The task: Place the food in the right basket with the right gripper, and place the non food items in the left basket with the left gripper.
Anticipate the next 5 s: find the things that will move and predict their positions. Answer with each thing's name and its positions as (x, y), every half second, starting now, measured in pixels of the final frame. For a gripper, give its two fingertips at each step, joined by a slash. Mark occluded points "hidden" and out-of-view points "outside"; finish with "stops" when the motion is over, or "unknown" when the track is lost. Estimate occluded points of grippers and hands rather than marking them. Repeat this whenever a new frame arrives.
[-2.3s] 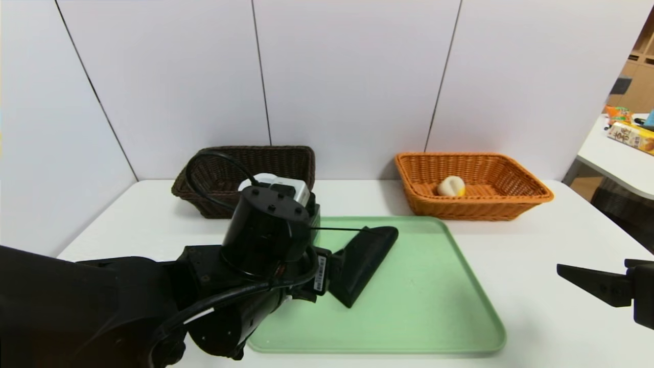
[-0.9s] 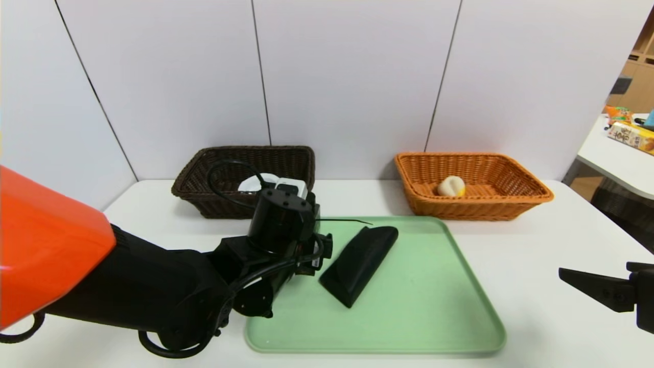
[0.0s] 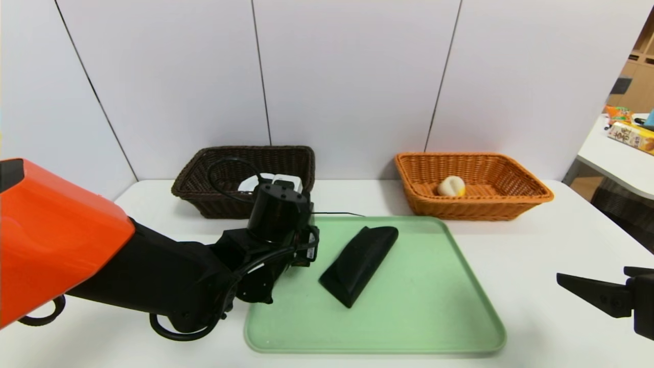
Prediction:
black bottle with green label: hidden hidden hidden hidden hidden (220, 127) (216, 133) (221, 145) (221, 157) (222, 166) (223, 170)
robot's left gripper: (282, 223)/(314, 228) (289, 221)/(305, 224) (293, 220)/(309, 223) (293, 197)/(312, 203) (249, 149)/(269, 155) (210, 121)/(229, 126) (210, 131)/(226, 136) (219, 144)/(234, 147) (216, 153)/(230, 157) (215, 158)/(229, 161) (209, 155)/(236, 162)

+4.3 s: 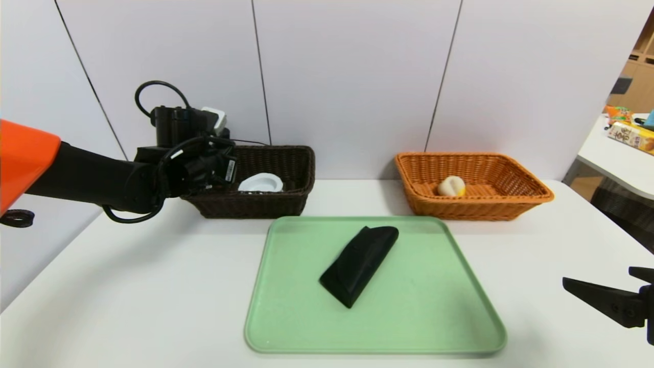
robot's left gripper: (215, 157)/(229, 160) (213, 156)/(233, 161) (203, 149)/(238, 158) (224, 131)/(271, 148) (288, 170)/(348, 204) (327, 215)/(385, 248) (334, 236)/(384, 266) (327, 242)/(373, 268) (328, 244)/(374, 270) (330, 250)/(375, 275) (336, 256)/(366, 274)

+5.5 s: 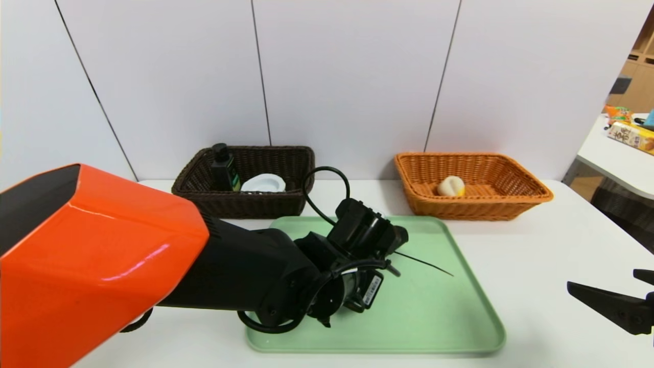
black glasses case: (367, 263) (385, 252) (383, 212) (368, 160) (316, 149) (300, 146) (284, 143) (272, 146) (269, 158) (266, 168) (263, 173)
robot's left gripper: (346, 262)/(362, 271) (358, 258)/(371, 266) (366, 219)/(381, 231) (327, 161)/(339, 176) (276, 138)/(284, 154) (247, 117)/(251, 134) (241, 120)/(243, 134) (248, 132)/(249, 144) (248, 140)/(250, 152) (247, 133)/(251, 162) (242, 120)/(250, 160)
robot's right gripper: (581, 298)/(645, 284) (582, 301)/(646, 286) (585, 309)/(648, 292) (590, 312)/(652, 295) (588, 315)/(650, 297) (585, 318)/(646, 299) (586, 321)/(647, 301) stops

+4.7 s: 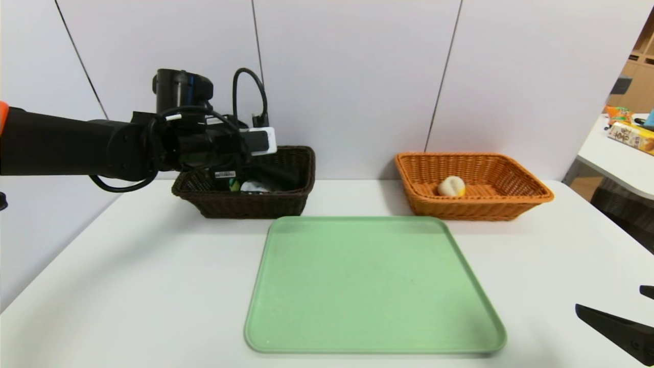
robot's left gripper: (246, 130)/(251, 165) (233, 103)/(244, 148) (206, 48)/(243, 100) (165, 32)/(233, 64) (94, 136)/(174, 153) outside/(75, 211) outside outside outside/(9, 344) outside outside
robot's right gripper: (588, 322)/(649, 301) (589, 321)/(650, 299) (595, 310)/outside (608, 291)/outside (625, 286)/outside outside outside outside stops

